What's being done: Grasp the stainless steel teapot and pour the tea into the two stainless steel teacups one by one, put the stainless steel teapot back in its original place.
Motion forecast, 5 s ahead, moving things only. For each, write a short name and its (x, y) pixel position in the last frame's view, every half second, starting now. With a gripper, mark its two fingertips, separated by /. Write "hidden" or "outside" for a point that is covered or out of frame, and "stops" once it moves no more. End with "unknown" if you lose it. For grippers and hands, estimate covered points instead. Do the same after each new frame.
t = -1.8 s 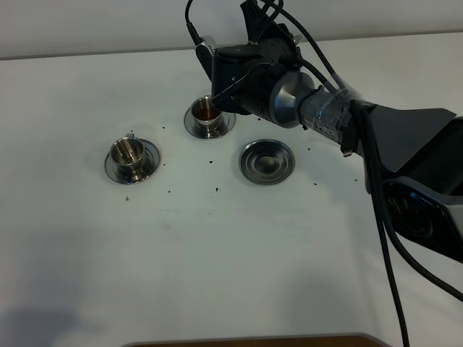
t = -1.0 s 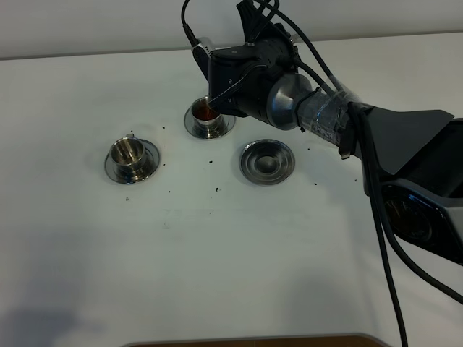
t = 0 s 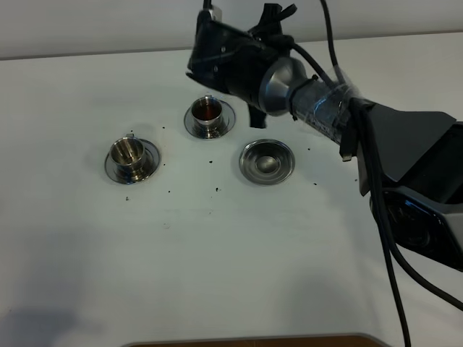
stainless steel teapot: hidden (206, 56) (212, 86) (220, 123) (212, 122) (170, 116) hidden hidden hidden hidden (170, 131)
black robot gripper: (260, 86)/(267, 82) (237, 88)/(245, 83) (237, 117)/(245, 112) (242, 153)/(251, 148) (238, 153)/(246, 147) (204, 141)/(211, 136) (195, 139)/(202, 134) (195, 141)/(201, 136) (196, 138)/(202, 134) (200, 129)/(205, 125) (203, 121)/(207, 115)

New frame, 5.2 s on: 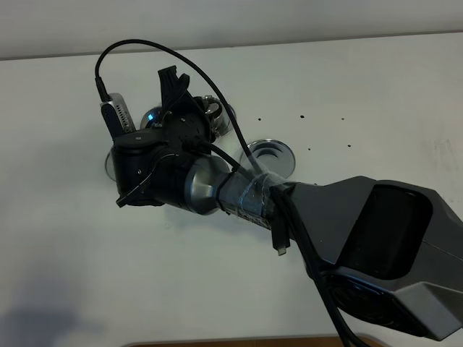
stainless steel teapot: (169, 128) (168, 126) (166, 122) (165, 116) (165, 110) (165, 106) (164, 103) (163, 102) (166, 109) (160, 111) (142, 103)
black robot gripper: (203, 116)/(207, 111) (200, 111)/(204, 106) (195, 103)/(200, 99) (191, 94)/(196, 90) (190, 88)/(195, 83) (187, 83)/(192, 78) (184, 78)/(190, 73) (182, 76)/(188, 72) (190, 86)/(195, 81) (191, 104)/(196, 98) (178, 120)/(185, 115)

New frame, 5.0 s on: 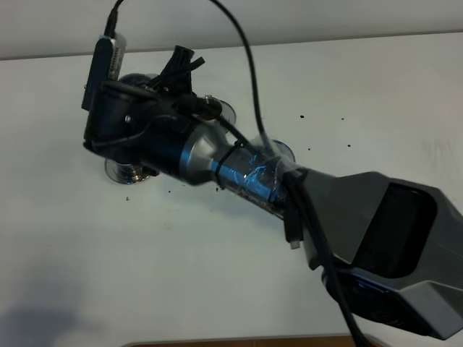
stainless steel teapot: (142, 103) (148, 105) (179, 150) (189, 127) (265, 127) (275, 129) (274, 142) (272, 142) (270, 144) (265, 143) (258, 140)
round steel teapot saucer: (267, 162) (267, 162) (267, 162) (267, 162) (267, 162) (267, 162) (267, 162) (267, 162) (266, 161) (261, 159) (258, 155)
black robot gripper: (179, 118)/(185, 113) (175, 144)/(184, 140) (203, 182)/(211, 178) (212, 160)/(220, 156) (283, 163)/(293, 159) (286, 167)/(295, 165) (282, 177)/(292, 175) (280, 178)/(290, 176) (281, 182)/(291, 180) (278, 184)/(292, 181) (287, 187)/(308, 182)

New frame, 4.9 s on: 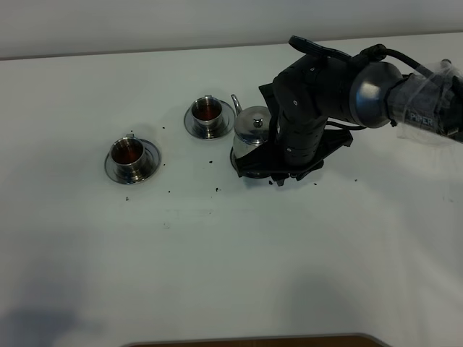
black robot gripper: (279, 184)/(299, 179) (328, 202)/(354, 193) (357, 213)/(387, 202) outside outside outside outside outside outside outside outside

